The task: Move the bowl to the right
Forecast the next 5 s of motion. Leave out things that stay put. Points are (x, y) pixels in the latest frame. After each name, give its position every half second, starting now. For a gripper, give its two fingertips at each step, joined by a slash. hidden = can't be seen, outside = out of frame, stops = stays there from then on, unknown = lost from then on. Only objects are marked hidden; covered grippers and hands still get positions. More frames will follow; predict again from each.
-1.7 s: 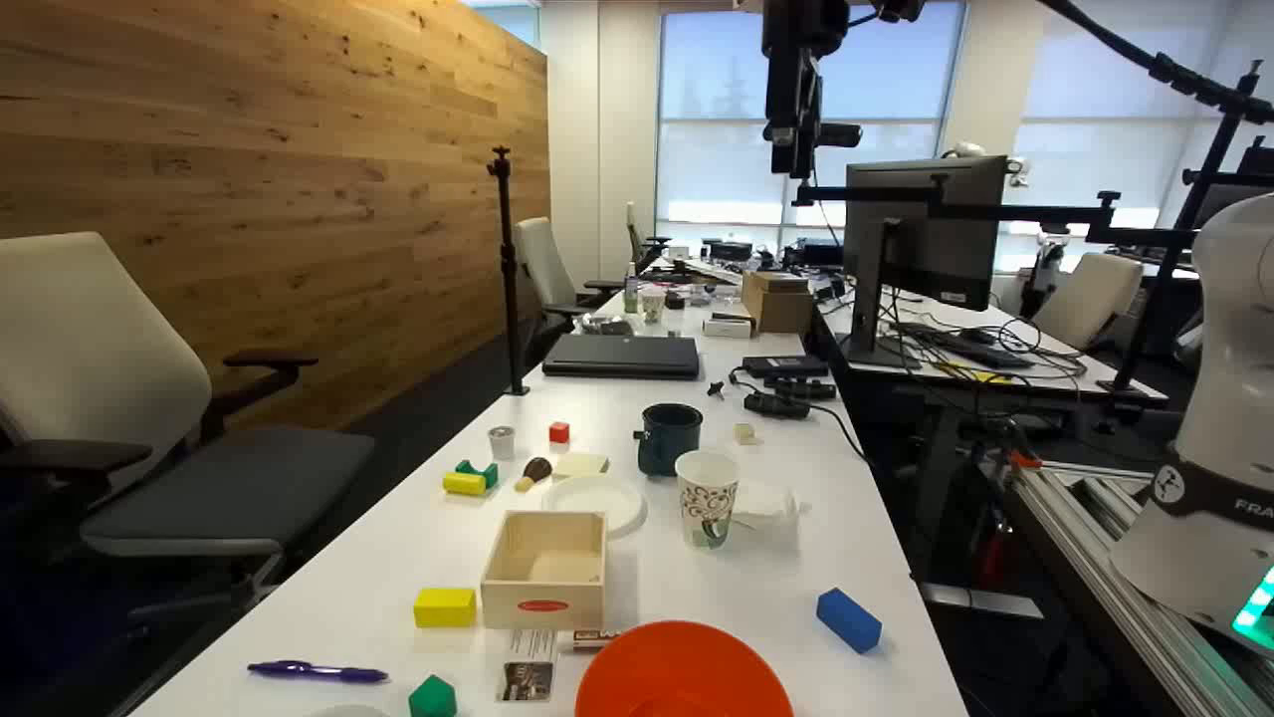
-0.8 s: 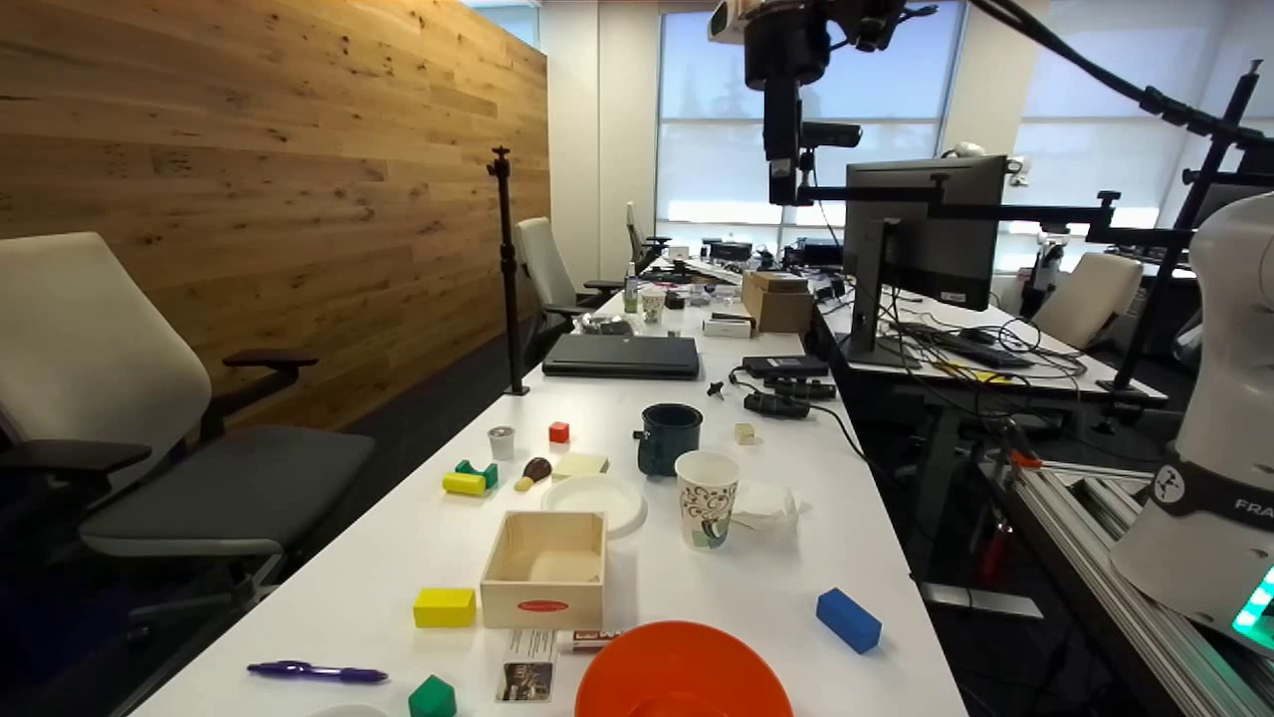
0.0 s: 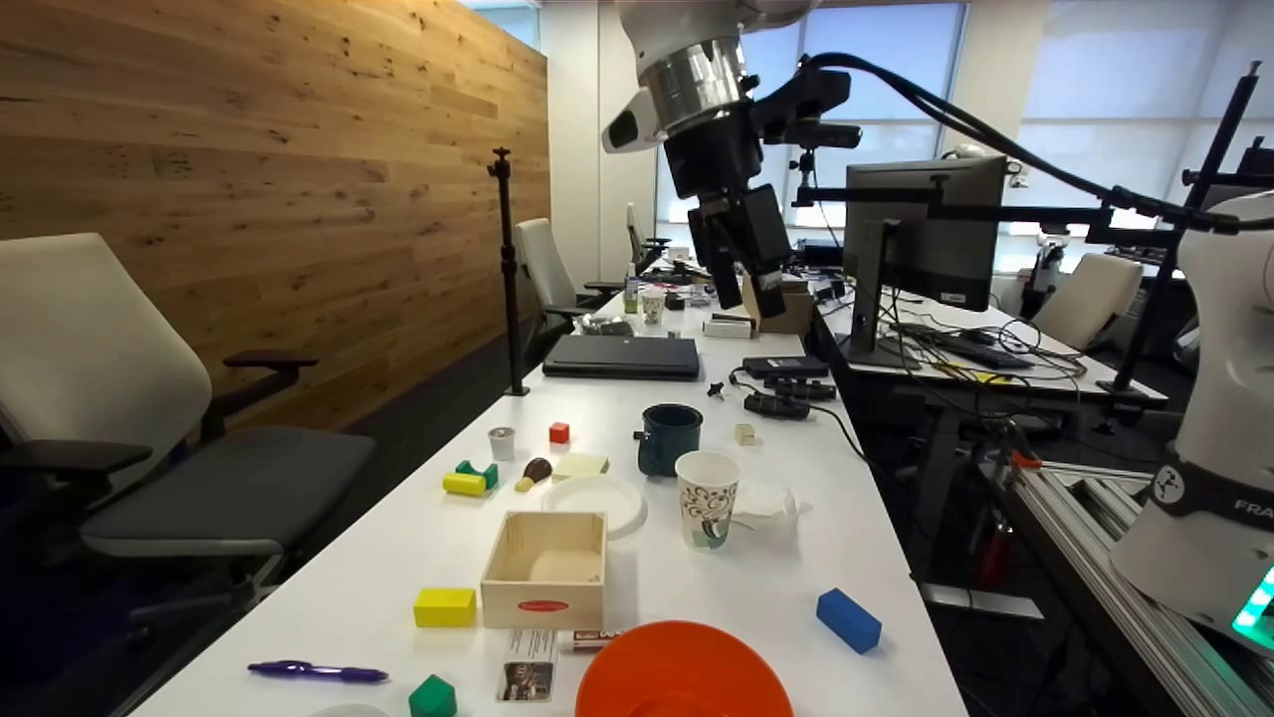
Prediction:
orange bowl: (683, 701) (683, 701) (683, 701) (683, 701) (683, 701) (683, 701) (686, 702) (689, 704) (693, 705) (716, 707) (713, 673)
gripper: (733, 304)/(769, 314) (723, 328)/(777, 336) (672, 364)/(727, 376) (635, 473)/(705, 481) (631, 537)/(709, 543) (629, 551)/(706, 559) (598, 622)/(673, 644) (578, 662)/(649, 690) (598, 686)/(629, 698) (622, 692)/(628, 694) (629, 636)/(634, 636)

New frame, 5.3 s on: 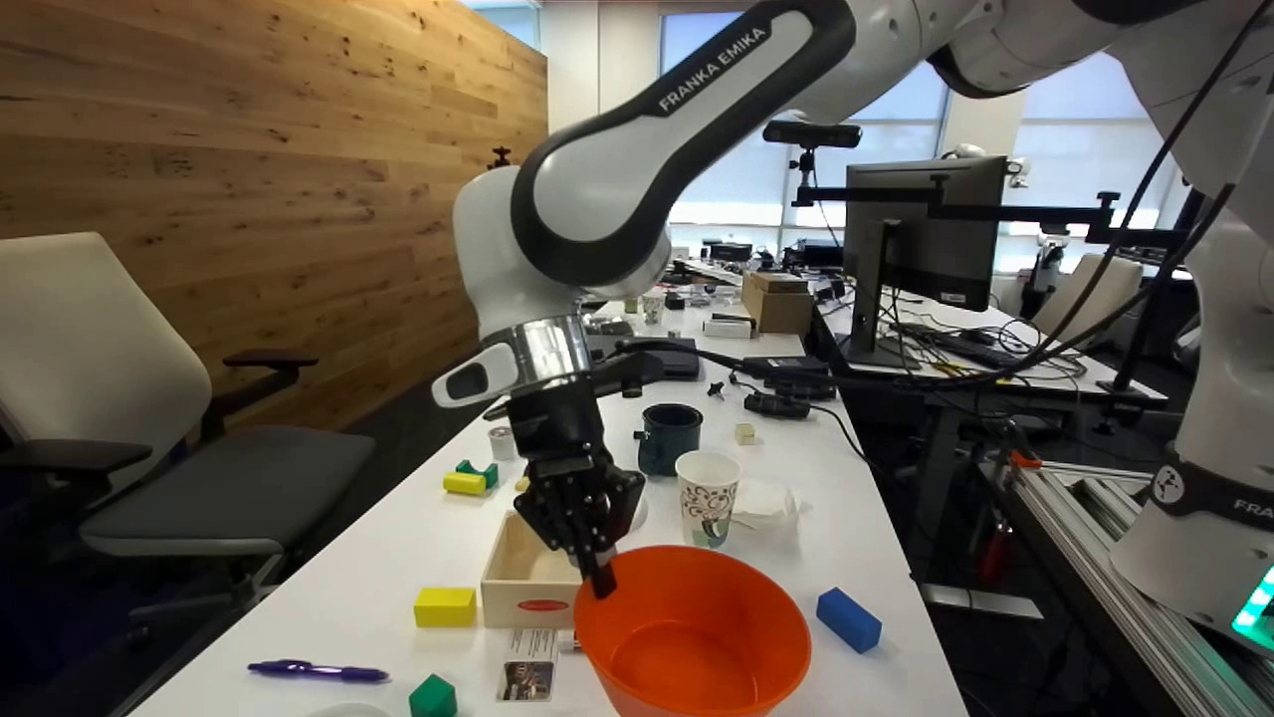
orange bowl: (691, 635) (615, 614) (539, 593) (464, 572) (407, 547) (354, 523) (344, 517) (335, 510) (341, 534) (328, 541) (323, 545)
gripper: (602, 592)/(607, 592) (547, 543)/(551, 543) (496, 522)/(499, 523) (460, 502)/(461, 503) (400, 466)/(399, 467) (397, 462)/(396, 463) (400, 457)/(399, 458) (394, 452)/(392, 453) (408, 482)/(405, 483) (401, 493)/(398, 494) (399, 499)/(396, 500)

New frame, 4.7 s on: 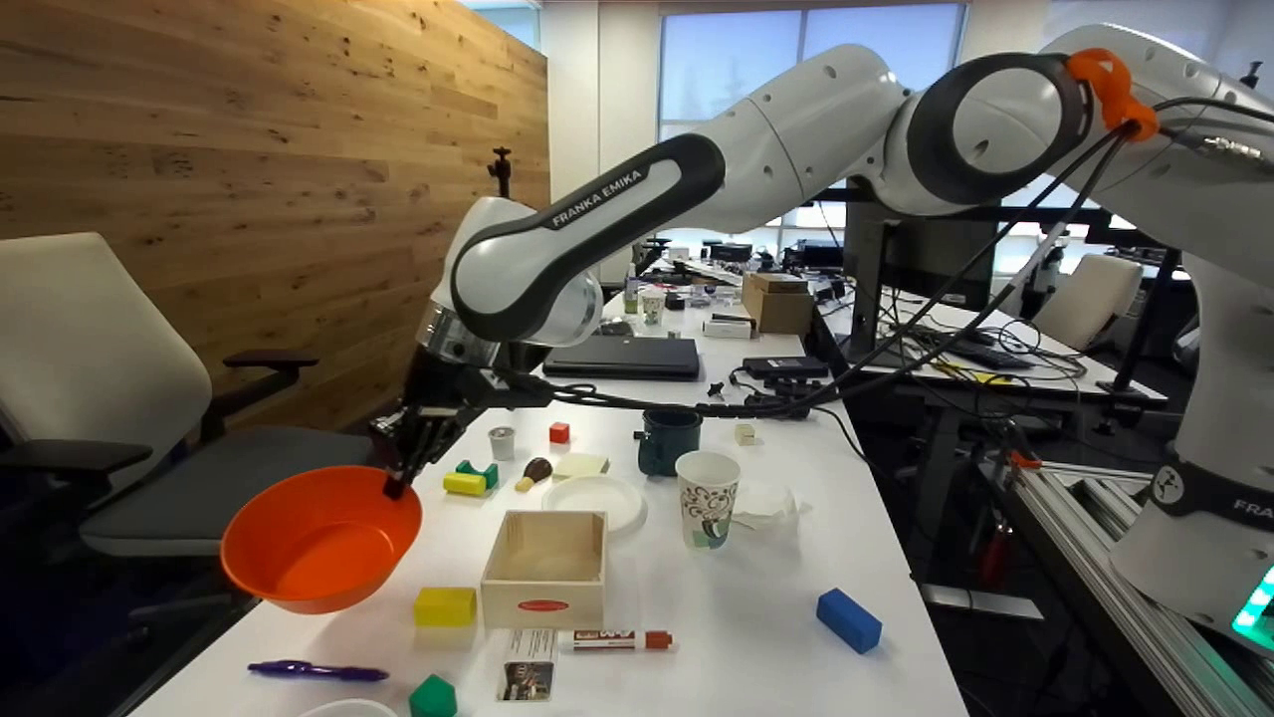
orange bowl: (321, 540) (326, 549) (328, 558) (329, 567) (329, 578) (326, 588) stops
gripper: (398, 494)/(395, 495) (402, 506)/(399, 507) (409, 518)/(406, 519) (407, 530)/(404, 530) (413, 534)/(406, 535) (424, 520)/(384, 527) (411, 454)/(354, 474) (418, 365)/(370, 396) (501, 278)/(468, 307) (581, 252)/(558, 274) (632, 285)/(613, 304)

